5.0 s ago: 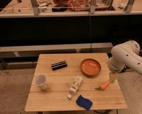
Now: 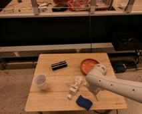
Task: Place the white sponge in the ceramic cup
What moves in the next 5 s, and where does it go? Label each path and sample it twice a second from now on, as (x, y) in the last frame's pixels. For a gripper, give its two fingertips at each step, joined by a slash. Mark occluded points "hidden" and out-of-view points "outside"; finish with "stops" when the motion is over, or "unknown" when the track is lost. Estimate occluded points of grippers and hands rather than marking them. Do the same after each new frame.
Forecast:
robot's right gripper: (97, 100)/(84, 88) (97, 100)/(83, 89) (97, 101)/(82, 91) (97, 102)/(81, 93) (97, 103)/(81, 95) (97, 104)/(81, 96) (96, 104)/(81, 97) (96, 105)/(81, 98) (96, 106)/(81, 99) (96, 108)/(81, 101) (96, 108)/(81, 101)

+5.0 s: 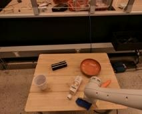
robot's right gripper: (96, 108)/(81, 101) (96, 108)/(80, 101) (96, 108)/(80, 101) (96, 108)/(80, 101) (96, 108)/(80, 101) (96, 108)/(80, 101) (93, 107)/(83, 102) (89, 105)/(87, 104) (91, 106)/(86, 104) (95, 108)/(81, 101) (96, 108)/(80, 101)

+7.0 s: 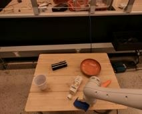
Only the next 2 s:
blue and white sponge: (81, 105) (80, 102) (77, 97) (70, 89) (63, 84)
robot's right gripper: (87, 106)/(86, 105) (86, 101)/(84, 100) (82, 93)/(81, 93) (76, 85)/(75, 85) (63, 78)/(62, 78)

